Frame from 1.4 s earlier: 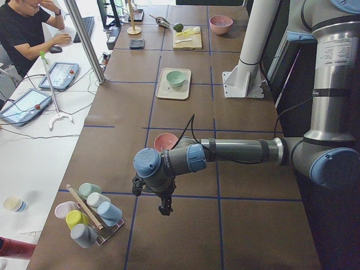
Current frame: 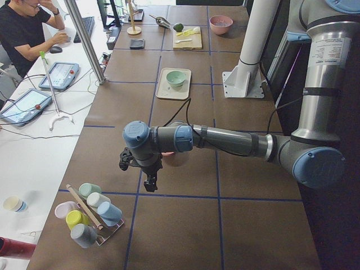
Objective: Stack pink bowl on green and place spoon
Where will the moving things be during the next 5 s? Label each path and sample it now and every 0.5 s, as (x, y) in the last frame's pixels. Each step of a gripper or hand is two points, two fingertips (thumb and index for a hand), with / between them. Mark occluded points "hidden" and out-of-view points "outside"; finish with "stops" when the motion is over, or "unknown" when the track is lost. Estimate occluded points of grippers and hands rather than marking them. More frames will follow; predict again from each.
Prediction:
small pink bowl: (166, 143) (166, 143) (166, 143) (166, 143) (166, 143) (166, 143) (164, 135) (159, 123) (155, 110) (157, 94) (165, 80)
robot's left gripper: (156, 188)/(160, 169) (159, 169)/(161, 152) (162, 162)/(162, 145) (164, 165)/(163, 150) (168, 163)/(167, 149) (170, 161)/(169, 152) (172, 153)/(172, 152) (170, 139)/(170, 139) (161, 121)/(160, 120) (162, 104)/(162, 103) (171, 85)/(171, 85)
robot's right gripper: (181, 1)/outside (181, 1)/outside (181, 1)/outside (181, 1)/outside (181, 1)/outside (181, 1)/outside (181, 1)/outside outside outside (179, 7)/(179, 3) (178, 12)/(179, 9)

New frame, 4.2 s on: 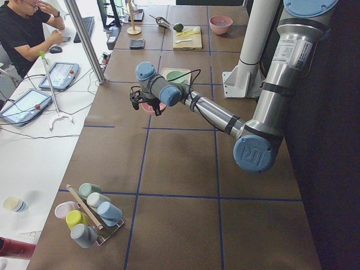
small pink bowl: (154, 105) (160, 87) (169, 76) (173, 71) (174, 73) (174, 74) stops
robot's left gripper: (159, 115)/(159, 114) (166, 94)/(166, 93) (175, 82)/(174, 81) (180, 76)/(179, 76) (179, 79)/(179, 78) (178, 80)/(178, 79) stops
robot's right gripper: (179, 2)/outside (179, 9)/(179, 5) (178, 15)/(178, 11) stops

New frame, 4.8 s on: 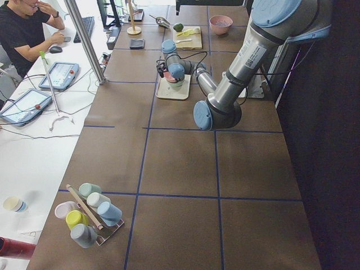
robot's left gripper: (178, 82)/(178, 81) (179, 83)/(176, 78) (176, 85)/(172, 75) (174, 82)/(169, 72) (176, 83)/(172, 72) (174, 86)/(171, 75) (175, 93)/(174, 81) (174, 99)/(174, 86) stops
robot's right gripper: (178, 16)/(179, 13) (178, 16)/(179, 13) (178, 16)/(179, 13) (178, 19)/(179, 15) (181, 28)/(181, 23) (183, 35)/(183, 30) (182, 40)/(182, 34) (183, 41)/(182, 35) (182, 43)/(182, 38) stops

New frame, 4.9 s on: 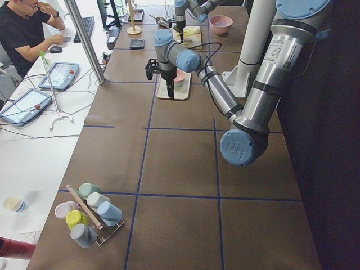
white spoon: (183, 41) (183, 41) (183, 41) (183, 38) (182, 37) (180, 48) (179, 58) (178, 67) (179, 70) (179, 73) (180, 75)
robot's left gripper: (172, 99)/(172, 86) (172, 99)/(172, 86) (172, 99)/(171, 87) (172, 100)/(171, 87) (169, 111)/(173, 98) (167, 121)/(171, 108) (165, 129)/(169, 116) (165, 133)/(168, 120) stops
robot's right gripper: (183, 44)/(182, 39) (183, 43)/(182, 40) (182, 42)/(182, 41) (183, 38)/(183, 37) (180, 36)/(180, 35) (182, 47)/(182, 46) (180, 59)/(181, 58) (176, 70)/(177, 69) (179, 72)/(180, 71) (181, 74)/(182, 72) (178, 73)/(182, 66)

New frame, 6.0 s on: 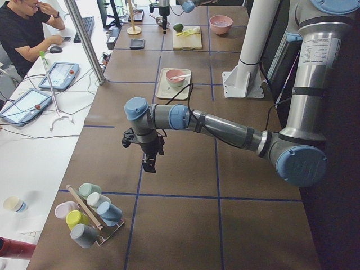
hand on the left: (59, 37)/(63, 39) (59, 37)/(63, 39) (59, 37)/(63, 39) (60, 38)/(64, 39) (60, 38)/(64, 40) (60, 38)/(64, 40) (59, 38)/(63, 40) (58, 39)/(62, 41) (56, 39)/(61, 41) (56, 39)/(61, 41) (53, 40)/(57, 44)
hand on the right: (40, 8)/(35, 5) (40, 8)/(35, 5) (40, 8)/(35, 5) (40, 8)/(35, 5) (41, 8)/(37, 5) (42, 8)/(39, 5) (45, 16)/(44, 13) (49, 28)/(50, 26) (52, 40)/(57, 40) stops
robot's left gripper: (154, 172)/(162, 155) (154, 182)/(161, 164) (153, 183)/(161, 164) (155, 186)/(162, 167) (159, 196)/(165, 176) (160, 209)/(167, 189) (161, 208)/(167, 188) (162, 205)/(167, 184) stops
robot's right gripper: (165, 35)/(166, 29) (170, 17)/(169, 13) (177, 8)/(176, 4) (178, 6)/(177, 2) (179, 5)/(179, 1) (181, 4)/(180, 1) (181, 4)/(181, 1) (181, 4)/(181, 1) (181, 4)/(181, 1) (181, 3)/outside (180, 1)/outside

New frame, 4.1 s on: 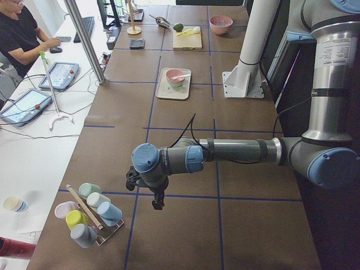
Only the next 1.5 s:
hand on the left: (56, 39)/(61, 41) (56, 39)/(61, 41) (51, 41)/(55, 46) (37, 49)/(39, 62)
hand on the right: (53, 41)/(57, 41) (53, 41)/(58, 41) (51, 40)/(56, 41) (47, 40)/(49, 43)

